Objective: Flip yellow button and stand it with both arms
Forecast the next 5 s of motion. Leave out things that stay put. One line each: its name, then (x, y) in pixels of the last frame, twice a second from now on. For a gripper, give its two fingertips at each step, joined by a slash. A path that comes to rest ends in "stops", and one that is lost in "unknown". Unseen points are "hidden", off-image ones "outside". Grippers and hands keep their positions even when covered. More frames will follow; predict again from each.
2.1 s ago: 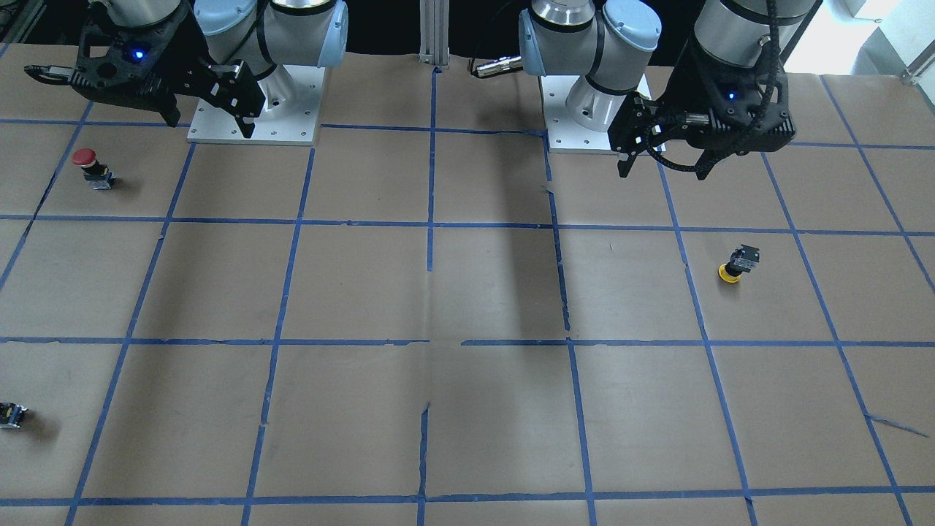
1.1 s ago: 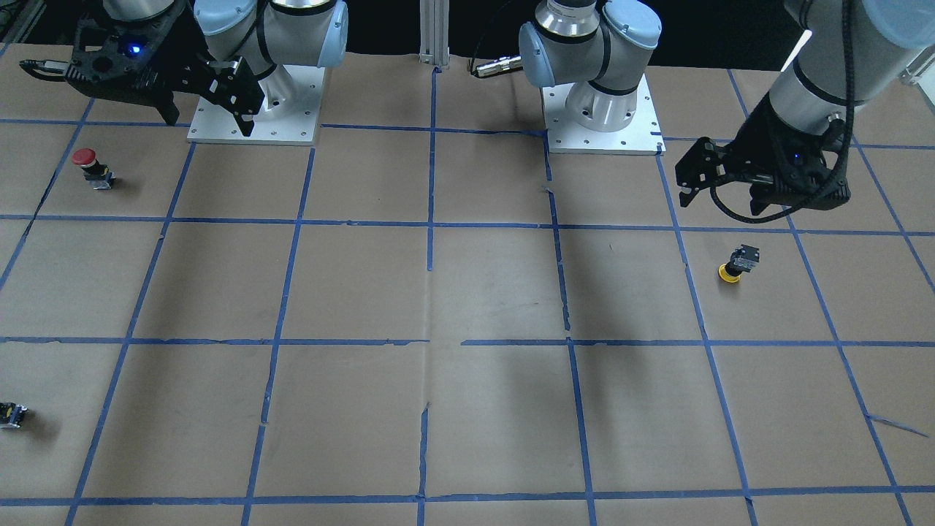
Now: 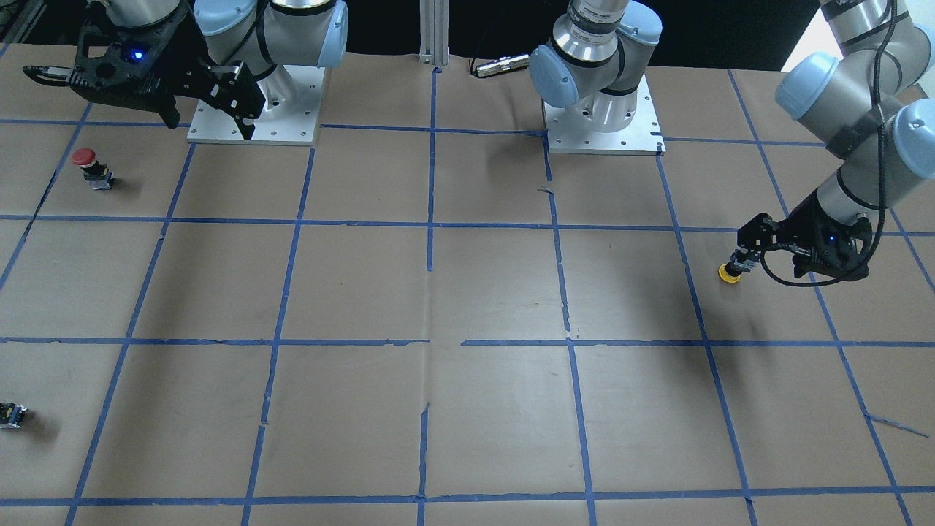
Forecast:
yellow push button: (739, 264) (739, 264) (739, 264) (739, 264) (740, 264) (742, 264) (726, 256) (635, 229) (538, 201) (457, 170) (405, 137)
robot's left gripper: (791, 272)/(739, 259) (774, 266)/(728, 251) (771, 267)/(725, 253) (767, 264)/(723, 252) (760, 263)/(727, 253) (756, 262)/(735, 257) (745, 252)/(724, 246) (651, 236)/(632, 226) (538, 212)/(524, 198) (465, 167)/(452, 150) (409, 139)/(396, 123)
robot's right gripper: (247, 134)/(179, 124) (248, 132)/(179, 123) (247, 127)/(178, 119) (248, 133)/(187, 112) (278, 141)/(238, 109) (288, 137)/(254, 105) (296, 144)/(268, 112) (282, 142)/(268, 107) (283, 135)/(274, 97) (266, 130)/(269, 89) (283, 129)/(288, 86)

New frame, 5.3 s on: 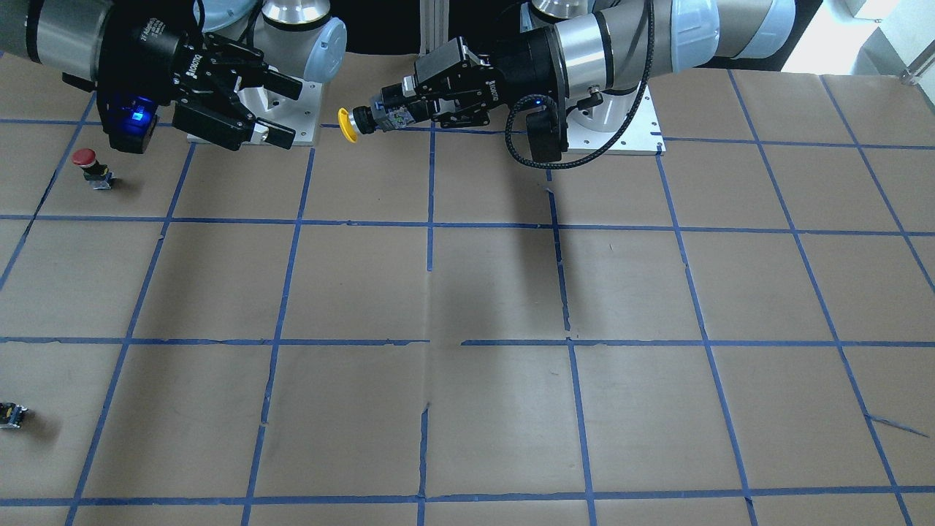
yellow push button: (374, 117) (366, 94) (360, 78) (360, 74) (360, 72) (361, 70) (361, 67) (362, 64) (362, 62) (326, 82) (277, 105)
robot's left gripper: (393, 117)/(381, 100) (381, 84)/(372, 64) (380, 78)/(370, 56) (379, 77)/(370, 55) (380, 77)/(371, 55) (380, 77)/(371, 54) (380, 76)/(371, 54) (383, 78)/(371, 48) (405, 91)/(388, 41) (480, 158)/(470, 116) (537, 226)/(512, 194)
robot's right gripper: (294, 137)/(301, 92) (293, 155)/(306, 102) (322, 141)/(330, 86) (333, 115)/(340, 61) (338, 96)/(345, 42) (344, 89)/(349, 41) (352, 80)/(355, 56) (352, 78)/(355, 55) (349, 82)/(352, 58) (324, 99)/(325, 78) (262, 121)/(256, 105)

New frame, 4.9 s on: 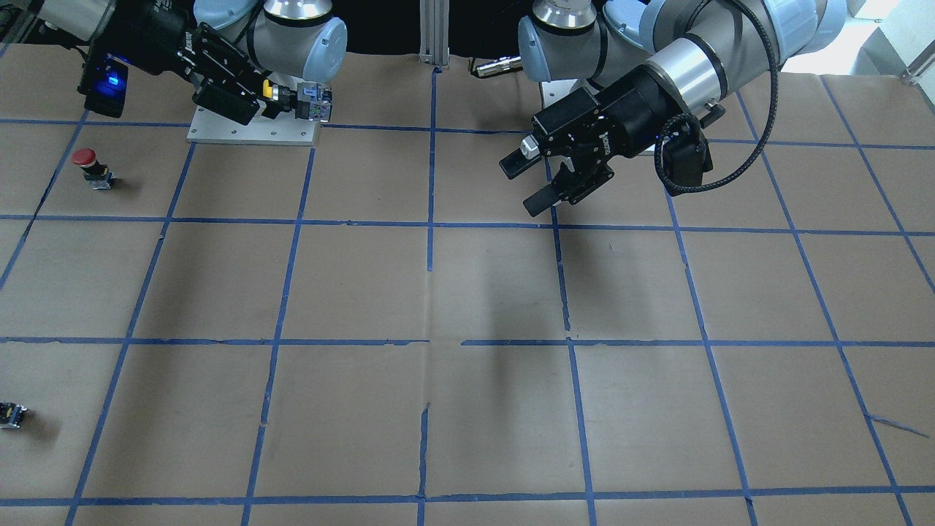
yellow push button: (297, 98) (218, 127) (139, 156) (86, 187) (58, 219) (30, 251) (29, 266) (39, 275) (49, 284) (59, 281) (62, 281)
robot's left gripper: (525, 211)/(504, 176) (573, 254)/(537, 236) (628, 250)/(570, 249) (667, 184)/(594, 181) (679, 192)/(606, 188) (679, 180)/(607, 174) (676, 189)/(605, 184) (676, 191)/(606, 186) (677, 191)/(607, 186) (679, 183)/(610, 180) (679, 182)/(609, 178)
robot's right gripper: (281, 116)/(277, 98) (190, 139)/(176, 126) (127, 163)/(101, 161) (80, 190)/(49, 199) (47, 211)/(18, 228) (35, 239)/(12, 259) (39, 259)/(22, 279) (56, 273)/(43, 292) (57, 273)/(44, 292) (64, 269)/(51, 288) (75, 268)/(62, 289)

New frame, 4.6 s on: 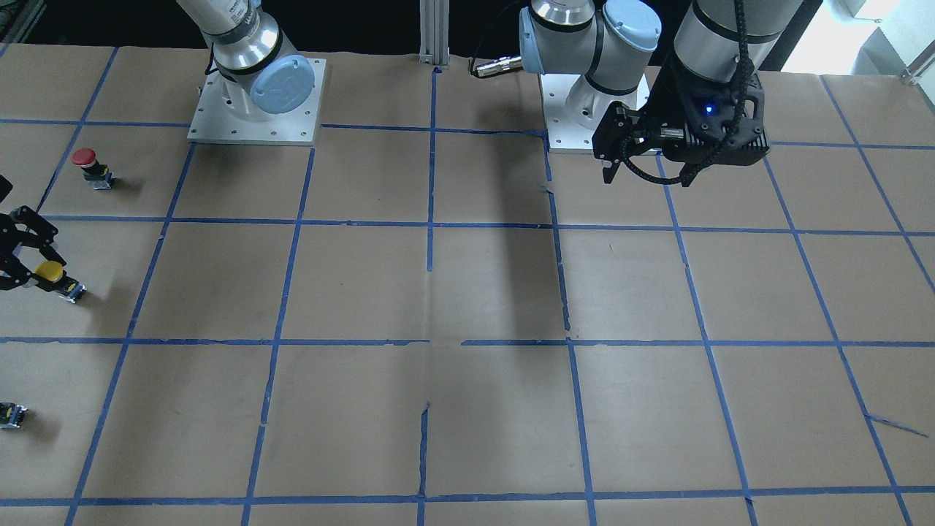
robot's right gripper: (67, 269)/(54, 288) (75, 267)/(62, 290) (71, 254)/(42, 297) (42, 236)/(2, 282) (31, 195)/outside (69, 185)/outside (125, 174)/(55, 171) (202, 168)/(143, 150) (250, 156)/(188, 139) (257, 165)/(192, 149) (261, 168)/(197, 152)

